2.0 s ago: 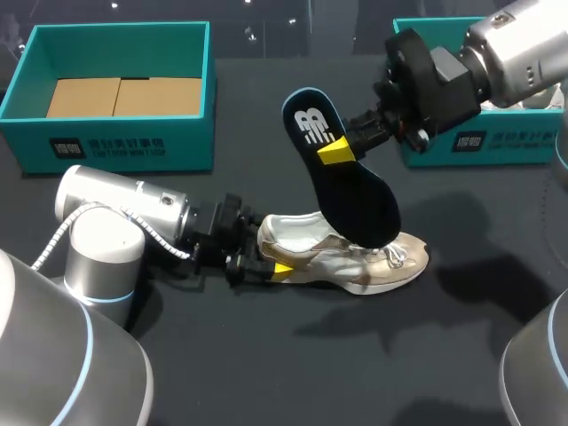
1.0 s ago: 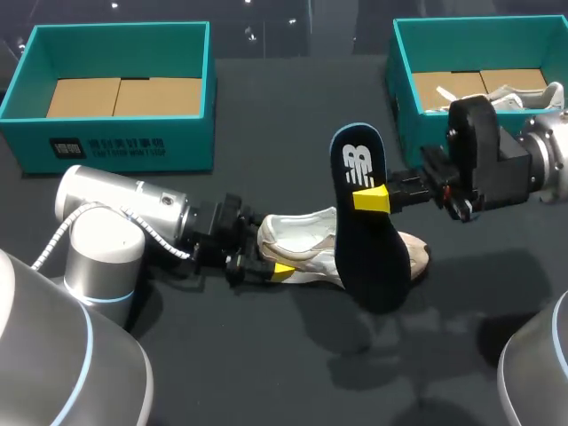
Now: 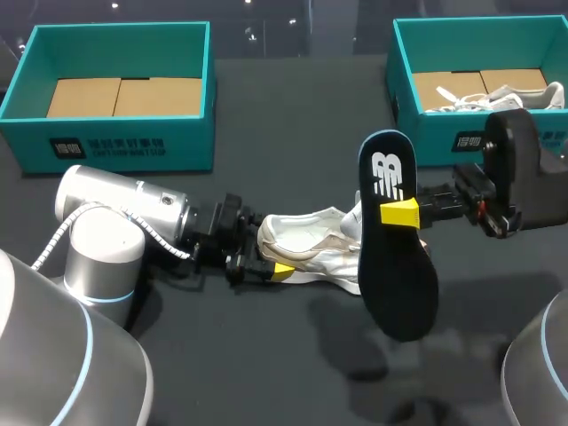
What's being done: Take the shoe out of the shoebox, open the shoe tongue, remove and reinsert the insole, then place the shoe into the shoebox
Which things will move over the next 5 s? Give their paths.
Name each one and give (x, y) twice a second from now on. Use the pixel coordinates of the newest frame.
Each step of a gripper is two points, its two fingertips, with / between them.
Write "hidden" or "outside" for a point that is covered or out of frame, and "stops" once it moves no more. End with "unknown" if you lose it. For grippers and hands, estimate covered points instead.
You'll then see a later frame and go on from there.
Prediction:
robot's left gripper: (297, 237)/(293, 270) (296, 237)/(293, 270) (289, 234)/(285, 271) (281, 223)/(277, 262) (275, 219)/(270, 258) (276, 210)/(269, 247) (283, 199)/(278, 236) (285, 203)/(280, 242) (301, 196)/(296, 234) (325, 201)/(322, 231) (328, 221)/(327, 237)

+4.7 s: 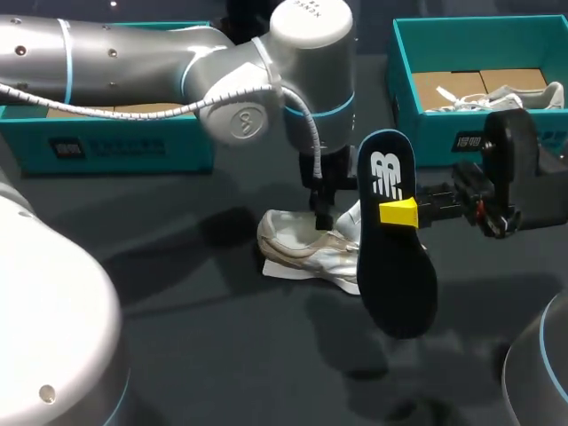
white and beige sneaker: (342, 249) (342, 249) (339, 246) (327, 241) (316, 241) (307, 244) (301, 249) (304, 262) (308, 268) stops
robot's left gripper: (329, 208)/(326, 233) (325, 228)/(325, 234) (329, 228)/(329, 229) (325, 218)/(325, 219) (321, 221)/(319, 222) (321, 225)/(319, 226) (312, 226)/(311, 226) (314, 241)/(312, 241) (320, 248)/(318, 248) (330, 254)/(328, 254) (361, 227)/(328, 231)

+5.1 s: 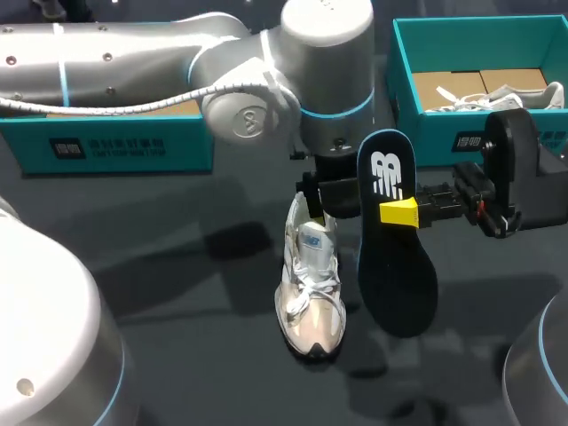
black and blue insole: (395, 235) (395, 235) (395, 235) (395, 235) (395, 235) (395, 235) (402, 220) (397, 186) (387, 159) (377, 142) (367, 137)
robot's left gripper: (367, 215)/(326, 222) (350, 201)/(301, 216) (352, 167)/(309, 194) (337, 153)/(304, 187) (325, 131)/(306, 171) (320, 113)/(309, 154) (302, 105)/(293, 147) (295, 102)/(288, 146) (295, 103)/(287, 146) (300, 106)/(292, 149) (310, 109)/(300, 150)
robot's right gripper: (378, 215)/(378, 213) (378, 215)/(378, 213) (378, 215)/(378, 213) (378, 215)/(378, 213) (378, 215)/(378, 213) (378, 215)/(378, 213) (394, 191)/(394, 190) (383, 163)/(382, 163) (370, 115)/(370, 115) (363, 104)/(362, 105) (349, 100)/(348, 101)

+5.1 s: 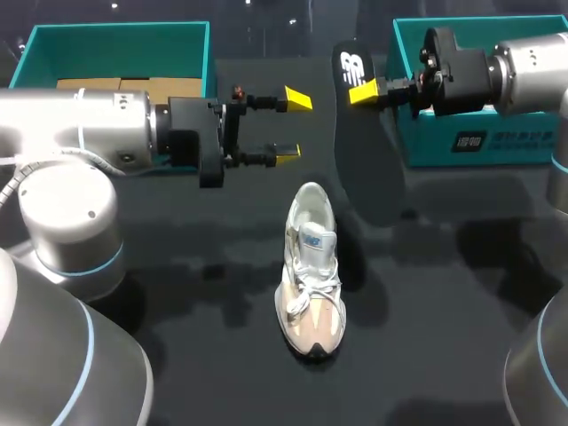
black and blue insole: (365, 137) (348, 144) (339, 143) (338, 140) (337, 140) (329, 144) (314, 151) (299, 158) (277, 150) (273, 134) (271, 121)
robot's left gripper: (309, 108)/(299, 150) (326, 116)/(317, 148) (335, 123)/(330, 141) (338, 129)/(337, 135) (339, 131)/(338, 135) (340, 130)/(339, 133) (330, 132)/(329, 134) (302, 151)/(301, 154) (281, 148)/(281, 151) (280, 142)/(280, 145) (279, 133)/(279, 136)
robot's right gripper: (349, 99)/(349, 100) (329, 109)/(329, 111) (323, 107)/(323, 109) (323, 107)/(323, 109) (323, 107)/(323, 109) (322, 107)/(322, 109) (328, 99)/(325, 119) (355, 106)/(348, 145) stops

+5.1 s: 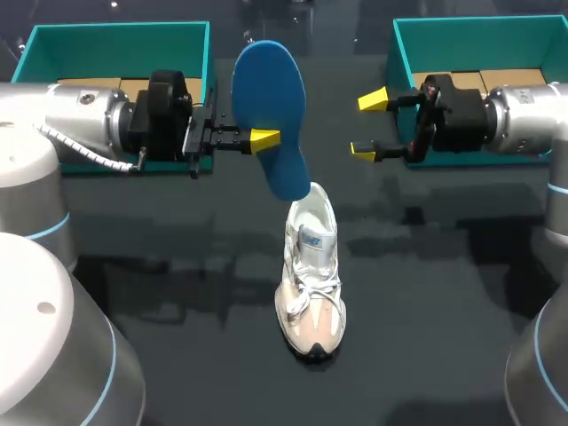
black and blue insole: (271, 118) (270, 124) (272, 135) (283, 160) (294, 167) (299, 167) (304, 169) stops
robot's left gripper: (280, 133)/(279, 136) (277, 130)/(276, 132) (275, 137)/(275, 137) (287, 155)/(287, 154) (296, 155)/(296, 154) (302, 153)/(302, 151) stops
robot's right gripper: (358, 107)/(351, 146) (358, 107)/(351, 146) (358, 107)/(351, 146) (358, 108)/(351, 146) (358, 108)/(351, 146) (358, 108)/(351, 146) (358, 99)/(360, 137) (353, 80)/(372, 117) (332, 65)/(373, 99) (315, 73)/(371, 96) (294, 81)/(356, 92)

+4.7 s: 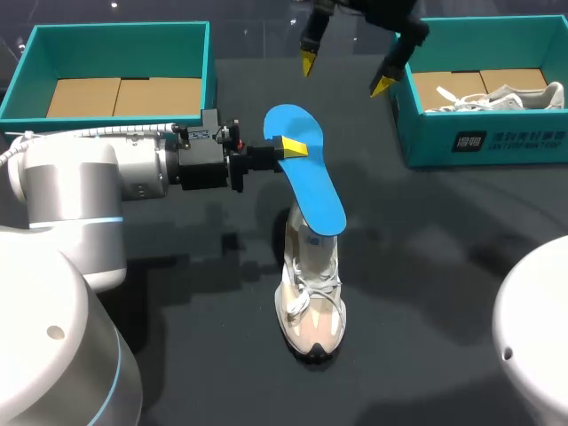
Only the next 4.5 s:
robot's right gripper: (305, 76)/(364, 94) (284, 83)/(347, 91) (267, 87)/(331, 88) (259, 73)/(323, 77) (281, 69)/(344, 80) (302, 67)/(359, 86) (320, 81)/(369, 107) (333, 92)/(369, 125) (342, 101)/(360, 140) (346, 108)/(350, 151)

